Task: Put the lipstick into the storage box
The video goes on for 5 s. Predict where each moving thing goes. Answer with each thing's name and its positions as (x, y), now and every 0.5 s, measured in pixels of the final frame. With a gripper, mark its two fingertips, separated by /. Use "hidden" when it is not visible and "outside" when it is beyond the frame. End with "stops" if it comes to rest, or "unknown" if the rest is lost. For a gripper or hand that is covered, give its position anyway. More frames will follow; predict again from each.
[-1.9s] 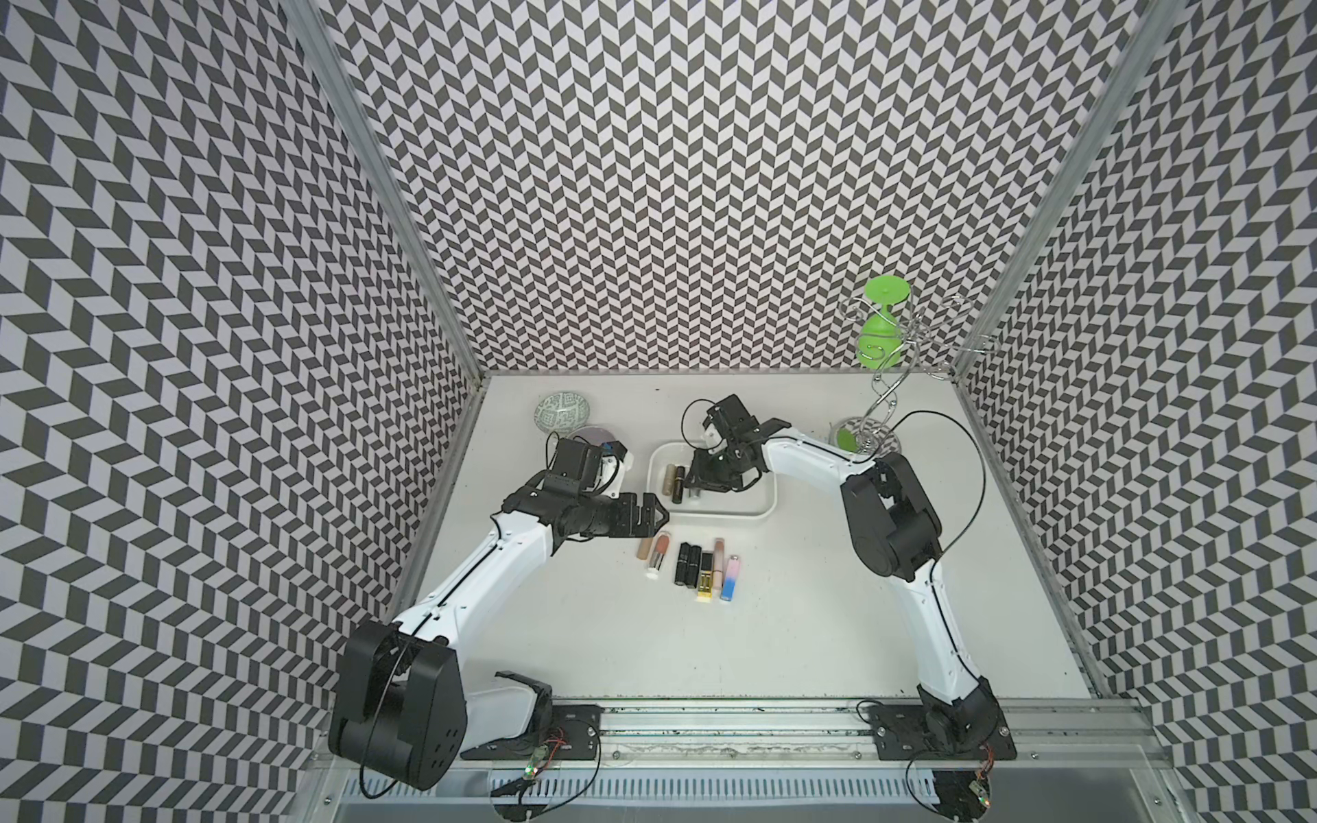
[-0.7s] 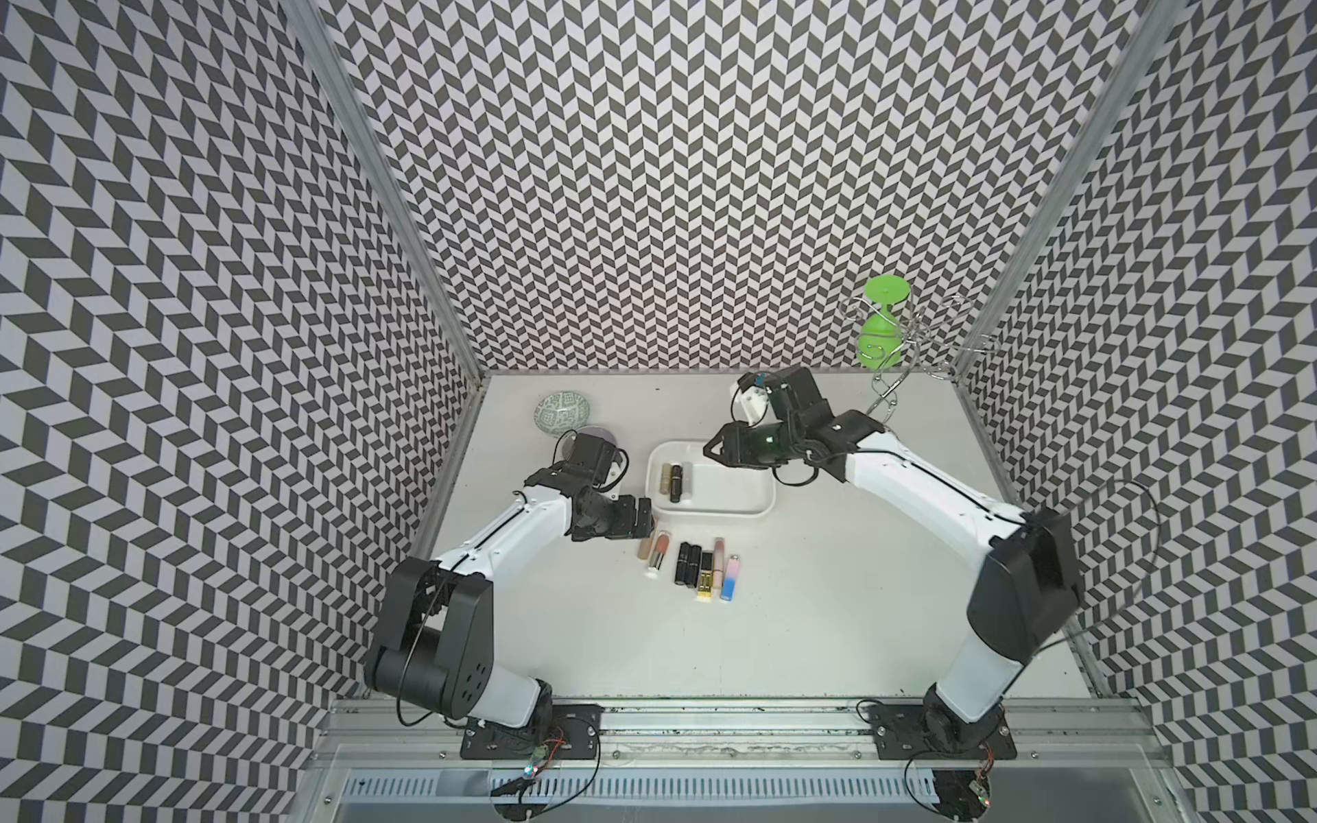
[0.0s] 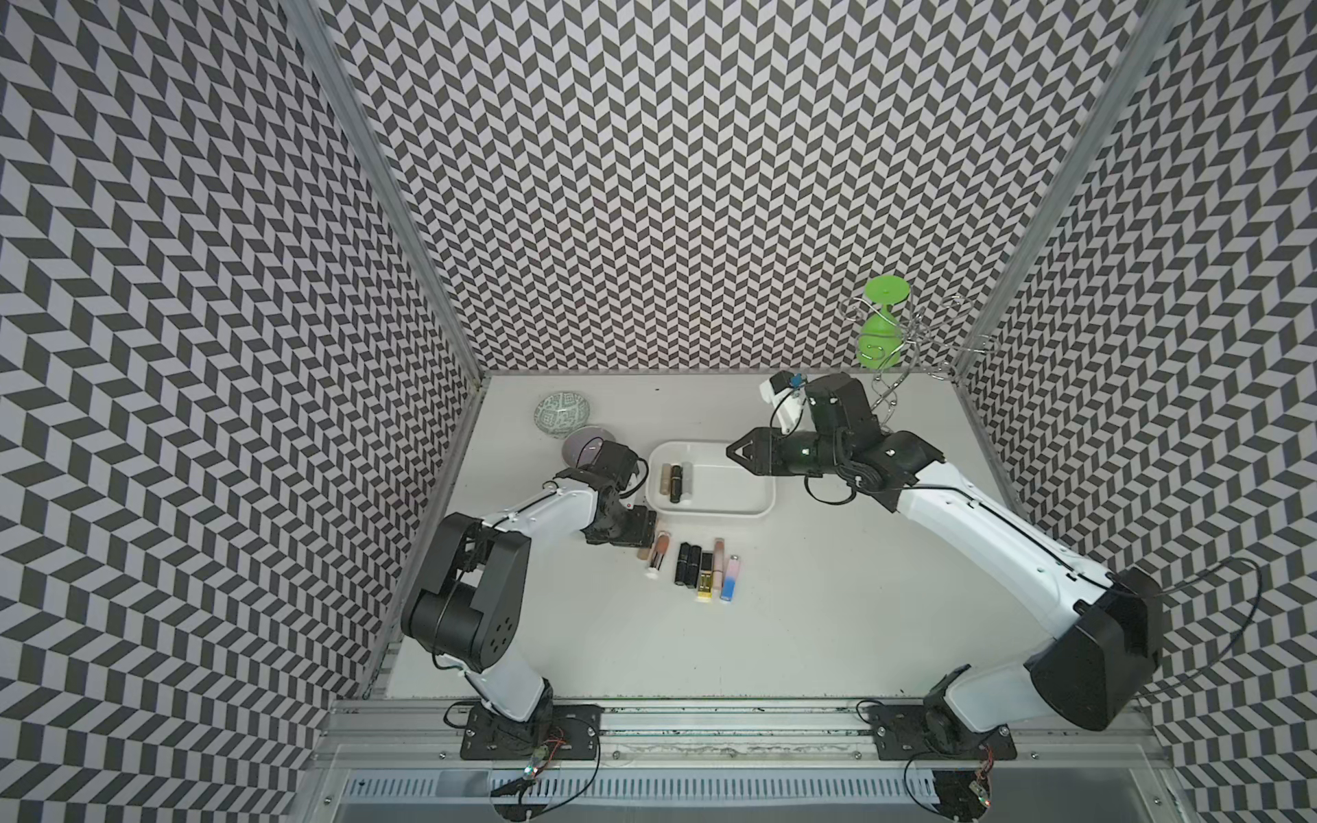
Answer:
tan lipstick tube: (644, 545) (636, 543) (626, 546) (618, 545) (631, 514) (669, 479) (698, 470) (719, 464) stops
robot's left gripper: (616, 537)/(652, 539) (621, 531)/(648, 534) (631, 525)/(641, 526) (614, 531)/(624, 531) (630, 493)/(639, 491) (672, 460)/(677, 457) (719, 455)/(723, 453) (726, 439)/(728, 438) stops
robot's right gripper: (728, 450)/(744, 451) (731, 446)/(747, 447) (727, 457)/(745, 458) (711, 466)/(729, 467) (675, 502)/(692, 500) (707, 482)/(722, 482) (720, 472)/(727, 472) (719, 466)/(724, 468) (717, 456)/(719, 458) (714, 455)/(716, 456) (705, 466)/(707, 467)

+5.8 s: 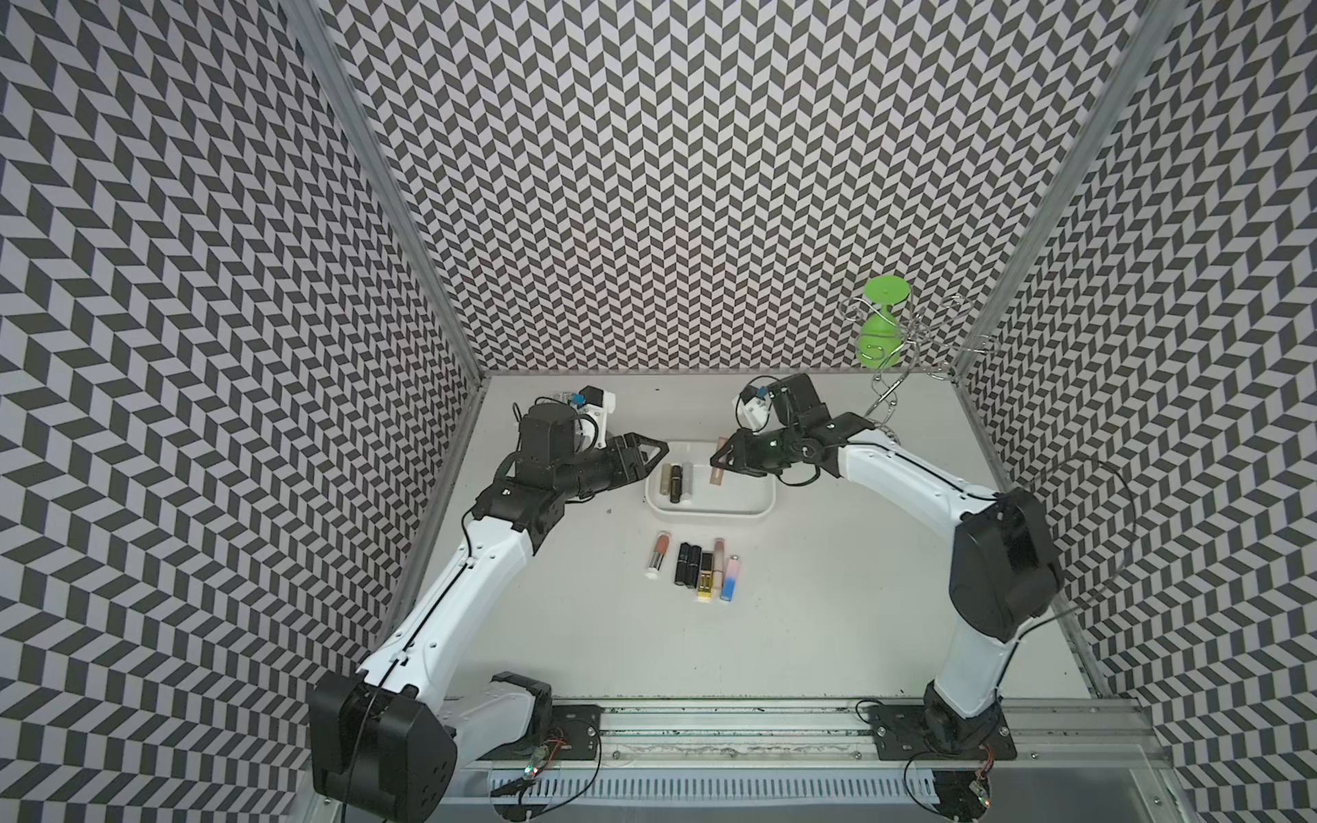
tan lipstick tube: (718, 465) (712, 484) (704, 486) stops
coral lip gloss with silver cap: (656, 556) (656, 556) (656, 556) (656, 556) (656, 556) (656, 556) (656, 556) (652, 556) (649, 550) (650, 509) (676, 489)
robot's left gripper: (647, 455)/(668, 448) (633, 506)/(657, 501) (632, 524)/(657, 520) (632, 536)/(656, 532) (639, 548)/(663, 546) (652, 539)/(675, 541) (651, 542)/(671, 547) (656, 543)/(667, 545) (650, 539)/(661, 542) (654, 502)/(664, 501) (680, 478)/(687, 476)
robot's right gripper: (712, 462)/(720, 463) (707, 480)/(715, 481) (700, 483)/(708, 484) (695, 482)/(708, 484) (698, 478)/(713, 481) (722, 462)/(738, 463) (725, 465)/(741, 466) (725, 466)/(741, 467) (721, 463)/(736, 465) (714, 456)/(727, 459) (721, 466)/(733, 469)

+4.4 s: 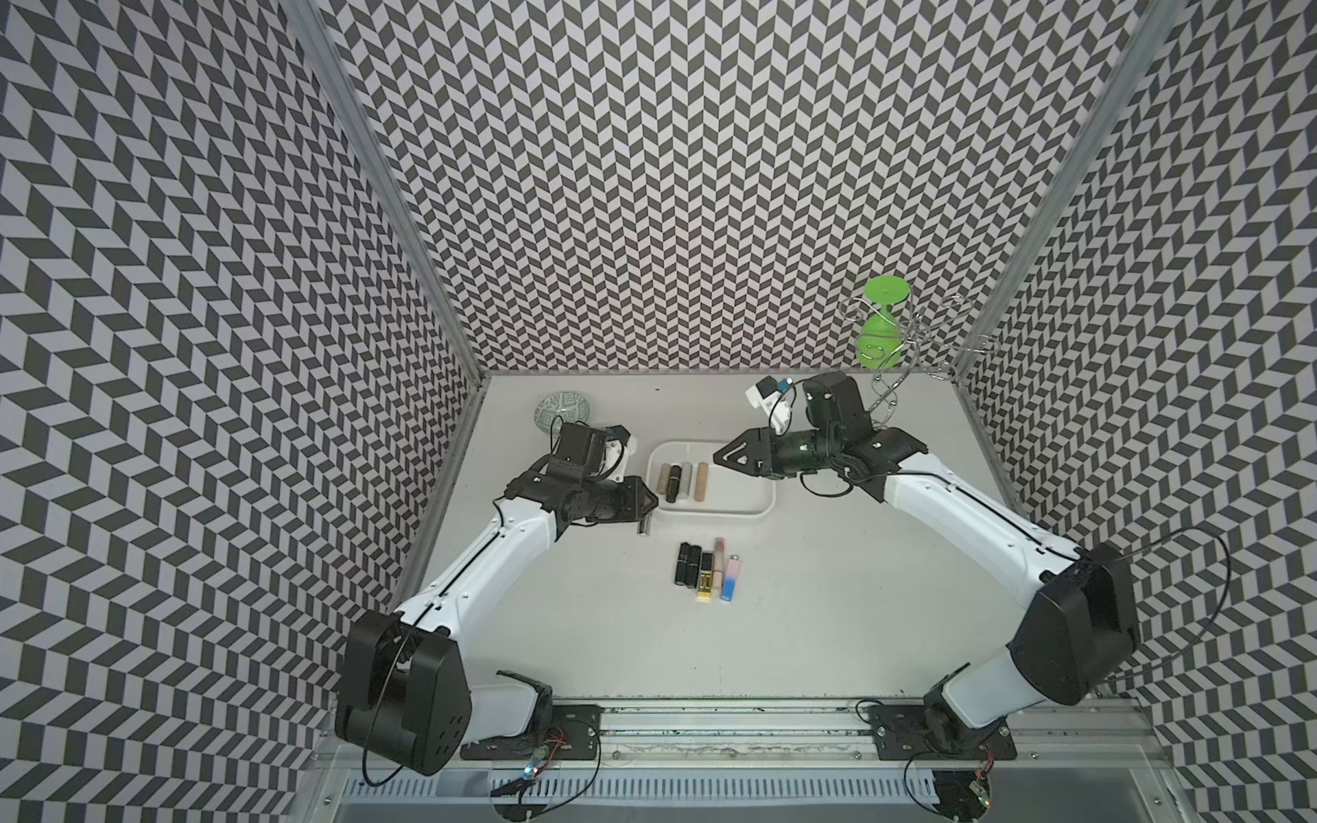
coral lip gloss with silver cap: (644, 512) (672, 495) (690, 471) (700, 461) (701, 459) (700, 459) (706, 451) (717, 442) (717, 459) (718, 474) (716, 484)
robot's left gripper: (647, 504)/(658, 503) (675, 484)/(683, 482) (694, 452)/(698, 450) (705, 440)/(707, 438) (707, 441)/(710, 439) (708, 440)/(710, 438) (698, 439)/(710, 431) (657, 446)/(690, 438) (636, 488)/(677, 483) (639, 531)/(678, 525) (644, 542)/(682, 534)
robot's right gripper: (715, 457)/(728, 461) (720, 462)/(732, 465) (724, 479)/(730, 483) (719, 474)/(718, 477) (697, 479)/(696, 481) (692, 474)/(692, 475) (694, 468)/(696, 469) (710, 453)/(719, 454) (711, 476)/(721, 476) (713, 489)/(723, 490) (712, 496)/(722, 497)

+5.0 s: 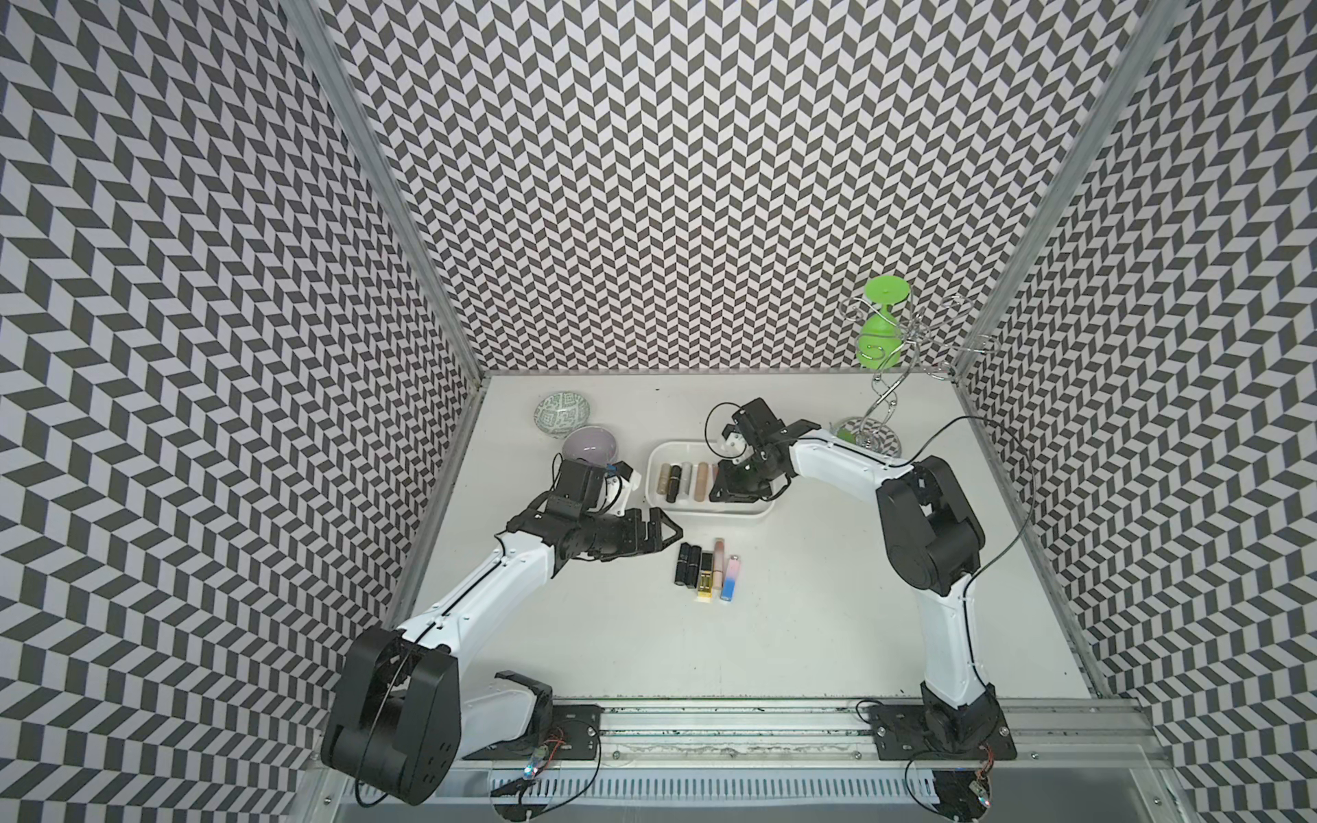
robot's right gripper: (712, 496)/(722, 497) (712, 498)/(722, 499) (704, 493)/(718, 495) (699, 486)/(715, 488) (721, 456)/(741, 457) (751, 520)/(775, 519) (731, 594)/(777, 589) (720, 590)/(765, 582) (716, 596)/(760, 585) (723, 593)/(764, 581) (725, 584)/(756, 573)

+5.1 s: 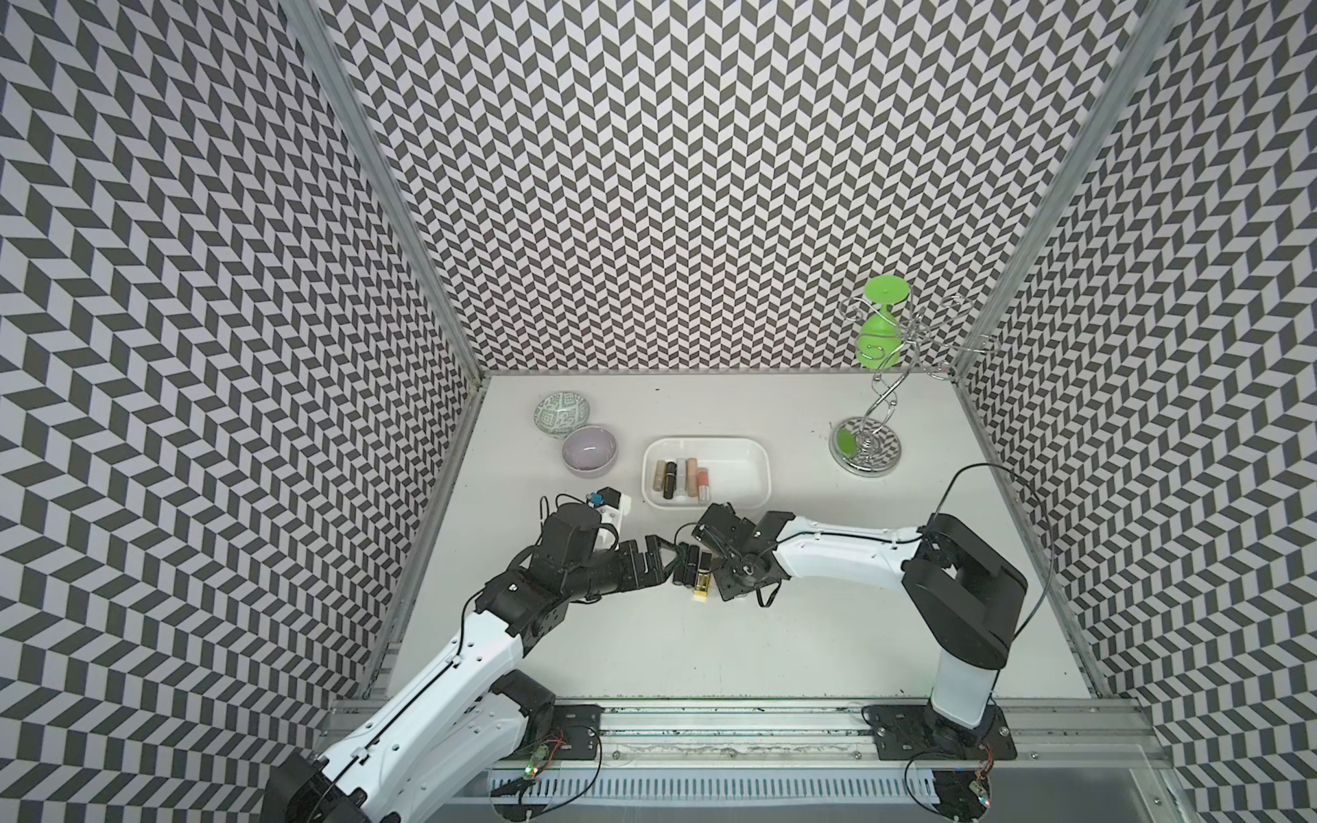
pink and blue lipstick: hidden hidden hidden (747, 572) hidden hidden hidden hidden (738, 477) (727, 475) (721, 484)
robot's left gripper: (645, 563)/(684, 554) (645, 562)/(684, 553) (645, 562)/(683, 553) (644, 562)/(683, 553) (645, 565)/(683, 554) (644, 568)/(682, 557) (644, 569)/(682, 558) (657, 551)/(690, 544) (664, 520)/(693, 517) (647, 530)/(678, 524) (637, 538)/(670, 529)
robot's right gripper: (723, 582)/(752, 572) (728, 569)/(752, 561) (734, 556)/(748, 551) (730, 556)/(748, 551) (736, 570)/(757, 565) (736, 583)/(755, 578) (744, 585)/(755, 581) (730, 525)/(739, 523) (734, 472)/(743, 471) (720, 483)/(729, 483) (713, 489)/(722, 489)

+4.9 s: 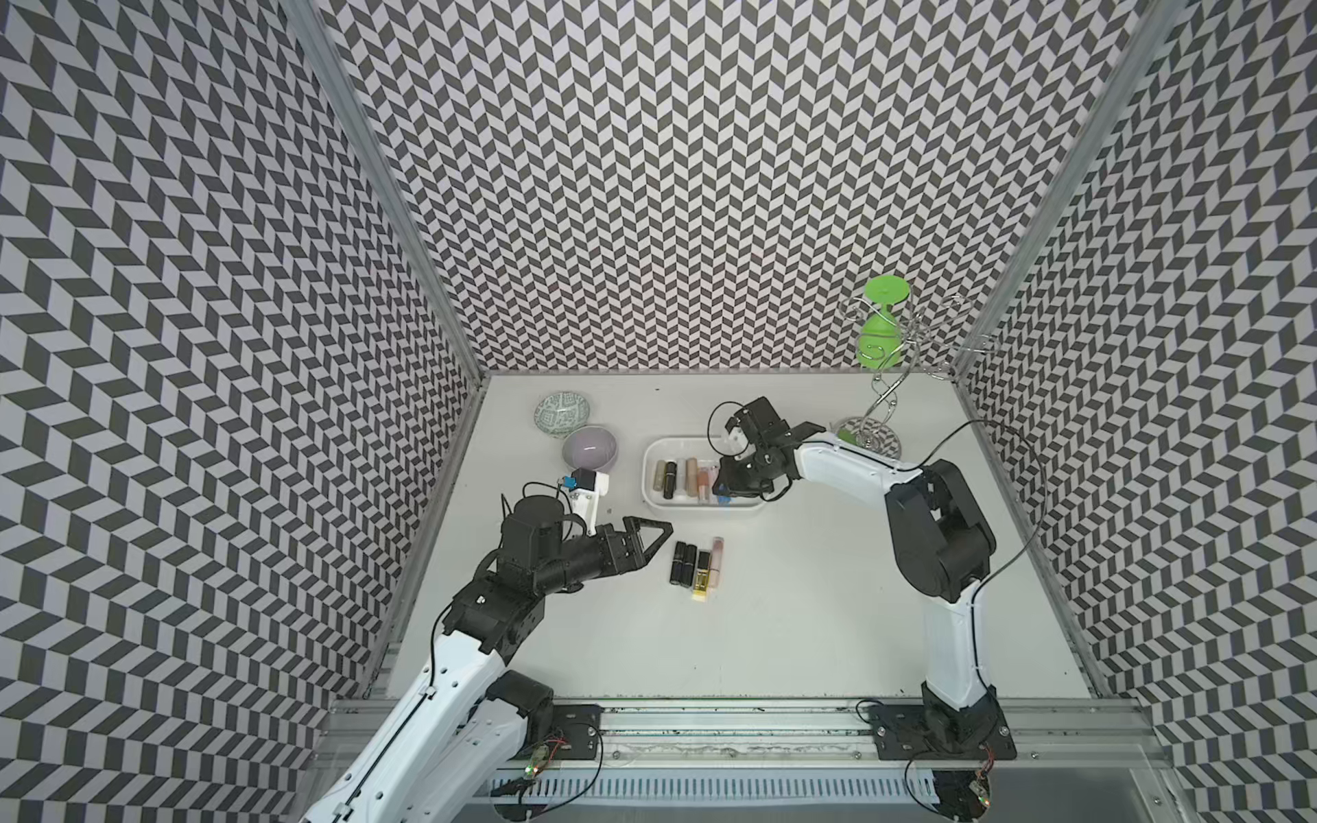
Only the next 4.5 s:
robot's left gripper: (637, 537)/(671, 528) (638, 541)/(673, 530) (641, 543)/(675, 532) (638, 539)/(672, 531) (638, 544)/(670, 534) (640, 552)/(669, 538) (640, 556)/(668, 540) (636, 559)/(663, 543) stops
robot's right gripper: (715, 489)/(724, 489) (713, 486)/(722, 487) (711, 486)/(724, 487) (708, 482)/(726, 484) (718, 453)/(737, 456) (744, 496)/(765, 497) (724, 564)/(749, 562) (715, 561)/(742, 558) stops

